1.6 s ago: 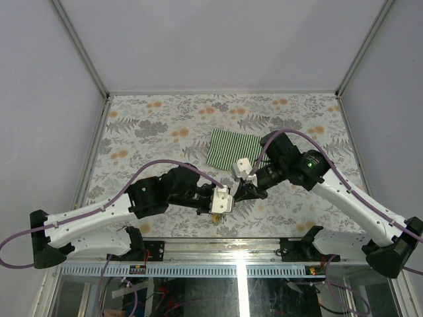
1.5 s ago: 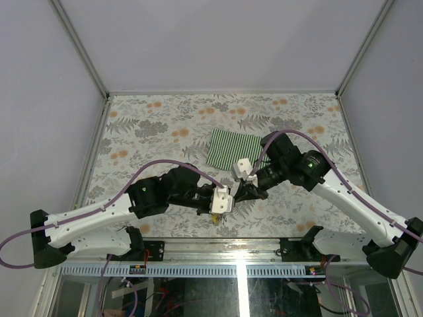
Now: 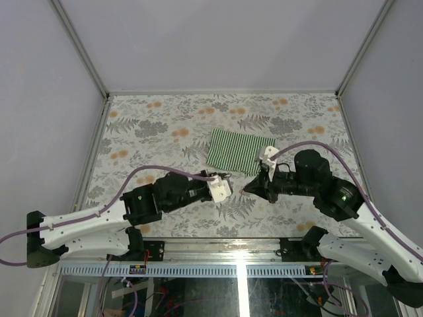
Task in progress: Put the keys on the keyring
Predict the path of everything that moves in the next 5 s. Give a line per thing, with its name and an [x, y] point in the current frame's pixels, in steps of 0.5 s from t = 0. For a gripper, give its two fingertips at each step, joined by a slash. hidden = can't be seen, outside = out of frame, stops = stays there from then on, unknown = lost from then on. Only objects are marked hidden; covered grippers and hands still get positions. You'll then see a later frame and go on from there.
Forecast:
large keyring with tagged keys: [221, 182] [215, 175] [209, 168] [206, 166] stops
key with red tag: [242, 193] [234, 187] [226, 181] [217, 173] [213, 169] [212, 168] stops
robot's left gripper: [227, 176]/[227, 177] [215, 166]/[216, 167] [211, 156]/[212, 157] [209, 157]/[209, 157] [209, 157]/[209, 158] stops
robot's right gripper: [243, 188]/[243, 188] [237, 175]/[237, 175] [229, 176]/[229, 176] [220, 165]/[220, 165] [214, 163]/[214, 163] stops

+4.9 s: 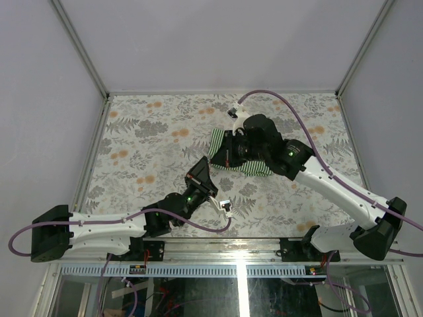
large keyring with tagged keys: [205, 167] [205, 167] [205, 168] [206, 168] [206, 168] [205, 167] [203, 167] [203, 168] [205, 171] [213, 187] [212, 188]
key with red tag: [209, 168] [209, 168] [209, 168] [209, 168] [211, 170] [208, 167] [206, 167] [207, 168] [206, 170] [212, 186] [212, 188]
robot's left gripper: [206, 158]/[206, 159] [206, 158]/[206, 159] [206, 158]/[206, 159] [206, 159]/[206, 159] [206, 158]/[206, 159] [205, 157]/[205, 158] [204, 157]/[204, 157] [204, 156]/[204, 156] [205, 159]/[206, 160] [212, 175]/[213, 176] [212, 177]/[213, 179]
robot's right gripper: [212, 160]/[212, 160] [211, 159]/[211, 159] [212, 161]/[212, 161] [213, 160]/[213, 160] [215, 161]/[215, 161] [216, 161]/[216, 161] [214, 161]/[215, 161] [220, 159]/[224, 157] [229, 163]/[236, 154] [226, 176]/[229, 159] [221, 184]/[222, 171]

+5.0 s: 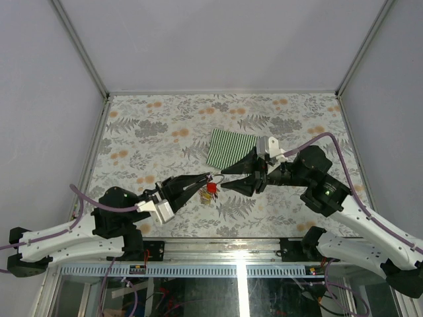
large keyring with tagged keys: [211, 188] [211, 186] [211, 183] [222, 172] [237, 169] [239, 189] [227, 195] [223, 195] stops
key with red tag: [211, 188] [213, 188] [214, 187] [224, 176] [235, 168] [237, 182] [230, 189] [219, 181] [215, 179] stops
robot's left gripper: [212, 177]/[213, 179] [212, 179]/[213, 181] [203, 171]/[208, 182] [187, 164]/[194, 177] [186, 154]/[198, 166] [184, 158]/[198, 168] [179, 160]/[195, 168] [181, 160]/[200, 168] [168, 147]/[192, 149] [143, 157]/[167, 153] [137, 164]/[161, 160]
robot's right gripper: [221, 184]/[221, 172] [218, 180]/[218, 180] [219, 178]/[219, 178] [235, 161]/[235, 161] [251, 156]/[251, 156] [242, 175]/[242, 175] [229, 187]/[229, 187] [242, 180]/[247, 178] [254, 167]/[275, 160] [280, 168]/[303, 163] [282, 172]/[305, 170]

